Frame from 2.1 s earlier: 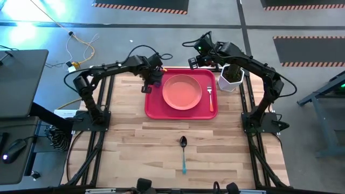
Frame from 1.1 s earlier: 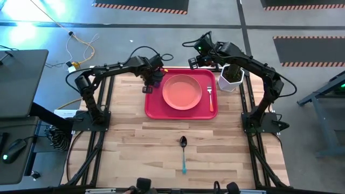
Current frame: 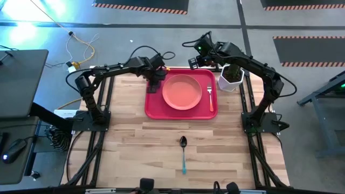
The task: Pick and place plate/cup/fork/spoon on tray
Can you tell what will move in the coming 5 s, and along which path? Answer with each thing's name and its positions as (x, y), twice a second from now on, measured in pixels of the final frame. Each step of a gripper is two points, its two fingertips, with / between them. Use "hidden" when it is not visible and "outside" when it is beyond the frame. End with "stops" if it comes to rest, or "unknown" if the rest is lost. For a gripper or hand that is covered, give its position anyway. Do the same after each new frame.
robot's left gripper: (158, 81)/(157, 83) (159, 80)/(159, 82) (159, 81)/(159, 82) (158, 79)/(158, 83) (157, 76)/(157, 80) (149, 69)/(151, 74) (144, 69)/(146, 73) (144, 74)/(145, 78) stops
robot's right gripper: (199, 61)/(201, 60) (199, 61)/(201, 60) (199, 61)/(201, 60) (199, 61)/(201, 60) (198, 62)/(200, 61) (194, 74)/(196, 74) (193, 96)/(195, 95) (192, 113)/(195, 113) (189, 132)/(191, 132) (182, 144)/(185, 144) (180, 151)/(185, 151)

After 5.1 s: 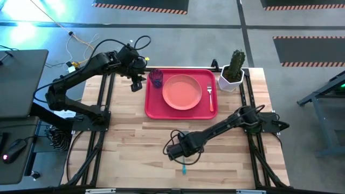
spoon with teal handle: (184, 154) (184, 154) (184, 154) (185, 154) (188, 139) (193, 124) (199, 107) (205, 99) (208, 99) (207, 98) (206, 96)
robot's right gripper: (181, 152)/(185, 152) (182, 152)/(186, 152) (183, 154)/(185, 154) (184, 152)/(184, 152) (187, 139)/(187, 139) (196, 122)/(196, 122) (200, 104)/(200, 104) (205, 94)/(205, 94) (205, 100)/(205, 100) (206, 96)/(206, 96) (205, 93)/(205, 93)

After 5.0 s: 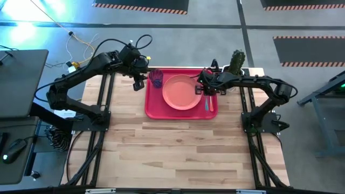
robot's left gripper: (146, 73)/(147, 77) (146, 72)/(147, 77) (146, 72)/(147, 77) (146, 72)/(147, 77) (146, 72)/(147, 77) (146, 72)/(147, 77) (146, 72)/(147, 77) (149, 79)/(150, 83) (143, 90)/(144, 94) (127, 89)/(128, 93) (126, 89)/(128, 93)
robot's right gripper: (205, 93)/(205, 93) (204, 96)/(204, 96) (204, 96)/(204, 96) (204, 96)/(204, 96) (203, 96)/(205, 96) (203, 96)/(205, 96) (204, 96)/(206, 97) (197, 91)/(200, 91) (185, 85)/(187, 85) (181, 79)/(182, 79) (180, 78)/(181, 78)

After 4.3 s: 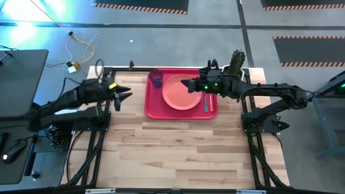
robot's left gripper: (132, 89)/(133, 93) (124, 88)/(125, 92) (131, 91)/(133, 94) stops
robot's right gripper: (181, 81)/(183, 81) (179, 79)/(180, 79) (190, 73)/(190, 72) (225, 79)/(225, 77) (228, 88)/(228, 86) (218, 96)/(219, 94) (215, 100)/(216, 98) stops

